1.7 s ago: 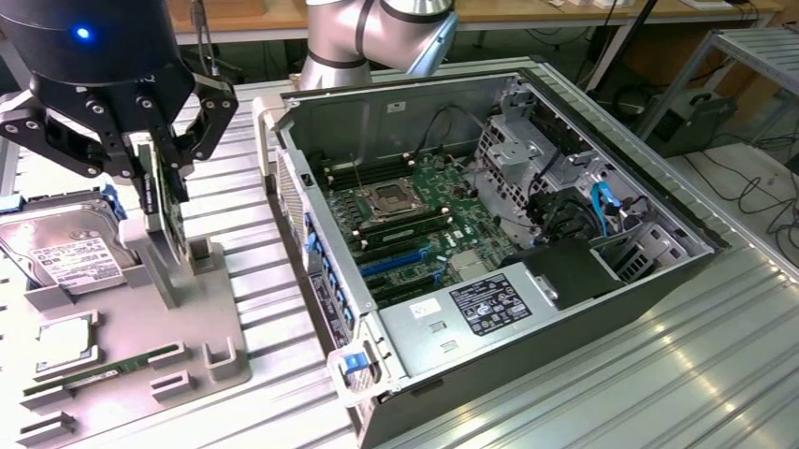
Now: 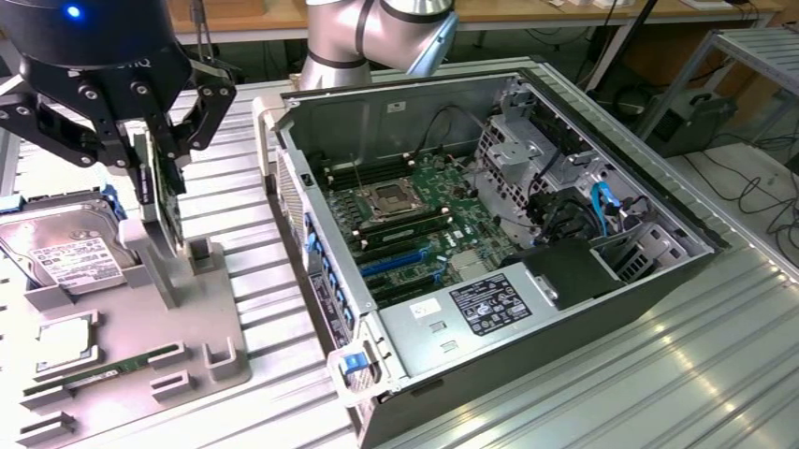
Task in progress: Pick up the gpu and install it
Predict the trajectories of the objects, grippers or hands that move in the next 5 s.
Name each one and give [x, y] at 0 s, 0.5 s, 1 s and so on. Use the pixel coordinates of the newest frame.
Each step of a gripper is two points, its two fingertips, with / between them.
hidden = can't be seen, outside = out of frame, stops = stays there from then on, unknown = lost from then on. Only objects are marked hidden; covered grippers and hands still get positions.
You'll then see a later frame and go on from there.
graphics card: [159, 198] [157, 193] [156, 189] [154, 185] [153, 181] [152, 180] [151, 178] [156, 177] [165, 176] [172, 175] [180, 174]
gripper: [176, 187]/[150, 192] [175, 184]/[149, 189] [173, 181]/[147, 185] [171, 175]/[145, 180] [170, 173]/[144, 177] [170, 171]/[143, 175] [170, 171]/[143, 175] [173, 170]/[147, 175] [182, 169]/[156, 173] [189, 168]/[163, 172] [196, 166]/[170, 171]

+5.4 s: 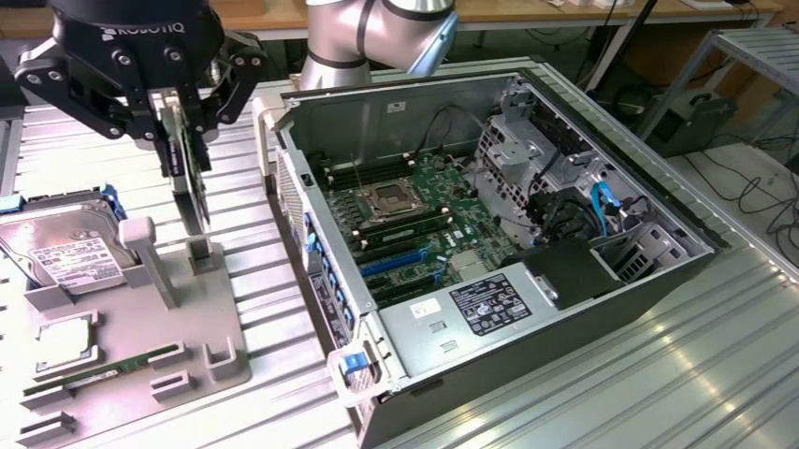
graphics card: [186, 172] [195, 170] [204, 169] [222, 166] [233, 164] [246, 162] [256, 160] [264, 158] [273, 156] [282, 155] [290, 154]
gripper: [202, 165]/[177, 169] [211, 164]/[186, 168] [219, 163]/[194, 167] [231, 160]/[207, 164] [243, 158]/[219, 162] [254, 156]/[231, 160] [264, 155]/[241, 159] [272, 154]/[249, 157] [280, 152]/[257, 156] [288, 151]/[266, 155] [297, 150]/[275, 153]

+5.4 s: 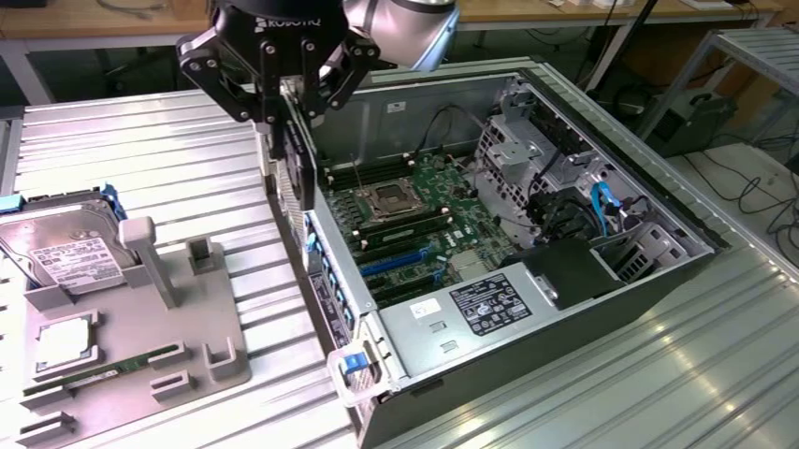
graphics card: [297, 153] [306, 152] [317, 150] [327, 148] [334, 148] [341, 147] [349, 146] [358, 144] [368, 143] [376, 142] [384, 140]
gripper: [303, 149]/[281, 152] [311, 148]/[289, 151] [319, 146]/[298, 150] [327, 145]/[306, 148] [334, 144]/[314, 147] [341, 143]/[321, 146] [347, 141]/[328, 145] [354, 140]/[335, 143] [364, 139]/[345, 142] [371, 138]/[352, 141] [378, 136]/[359, 139]

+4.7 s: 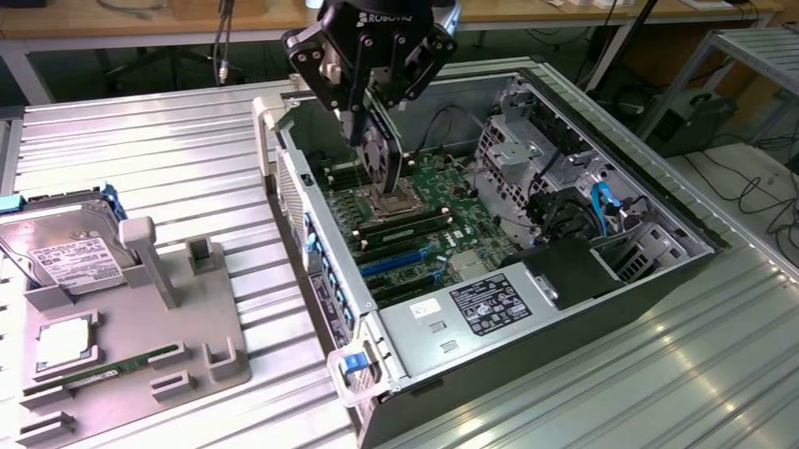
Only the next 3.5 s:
graphics card: [380, 141] [387, 140] [394, 139] [401, 138] [409, 137] [418, 136] [425, 135] [431, 133]
gripper: [374, 137]/[355, 140] [380, 136]/[362, 139] [387, 135]/[368, 138] [394, 134]/[376, 137] [400, 133]/[383, 136] [407, 132]/[389, 134] [415, 130]/[398, 133] [422, 129]/[405, 132]

